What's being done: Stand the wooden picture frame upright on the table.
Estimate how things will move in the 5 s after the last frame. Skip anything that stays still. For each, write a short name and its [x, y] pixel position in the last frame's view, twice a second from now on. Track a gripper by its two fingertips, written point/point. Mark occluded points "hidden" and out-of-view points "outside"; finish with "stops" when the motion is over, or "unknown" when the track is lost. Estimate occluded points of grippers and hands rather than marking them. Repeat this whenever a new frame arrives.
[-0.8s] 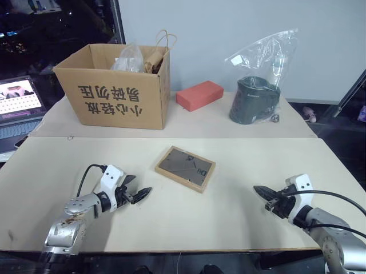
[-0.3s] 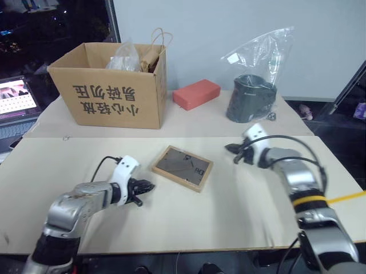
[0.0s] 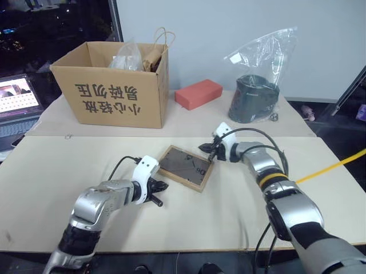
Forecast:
wooden picture frame: [185, 169] [179, 190] [182, 192] [180, 192] [178, 191] [180, 190] [185, 190] [189, 190] [190, 189] [188, 180] [181, 169]
left gripper: [169, 186]/[166, 183] [149, 190]/[146, 188] [153, 199]/[150, 196] [153, 197]/[151, 195] [154, 196]/[152, 193] [155, 187]/[154, 185] [155, 174]/[153, 172] [165, 169]/[161, 171] [185, 184]/[179, 190] [192, 189]/[187, 194] [184, 183]/[181, 187]
right gripper: [198, 147]/[200, 148] [185, 179]/[186, 182] [209, 166]/[210, 167] [205, 176]/[206, 178] [200, 187]/[201, 190] [206, 188]/[207, 190] [220, 190]/[221, 192] [224, 192]/[225, 194] [213, 196]/[213, 199] [208, 196]/[208, 199] [207, 166]/[209, 163]

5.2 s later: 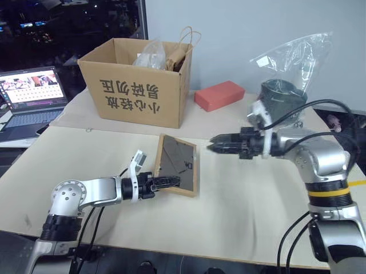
wooden picture frame: [177, 166] [180, 165] [182, 163] [185, 157] [187, 154] [189, 153] [189, 158] [205, 127] [204, 143] [202, 152] [202, 152]
left gripper: [180, 180]/[177, 183] [184, 180]/[181, 183] [186, 176]/[182, 180] [187, 168]/[184, 172] [189, 165]/[185, 170] [190, 164]/[186, 168] [173, 167]/[168, 176] [154, 194]/[146, 177] [146, 202]/[138, 184] [146, 196]/[136, 178] [147, 188]/[136, 170]
right gripper: [206, 147]/[209, 140] [185, 165]/[188, 150] [201, 176]/[204, 157] [213, 172]/[217, 151] [209, 163]/[213, 138] [204, 141]/[205, 131] [203, 145]/[204, 139] [202, 143]/[206, 139] [204, 158]/[206, 155] [202, 170]/[205, 167] [206, 176]/[212, 170]

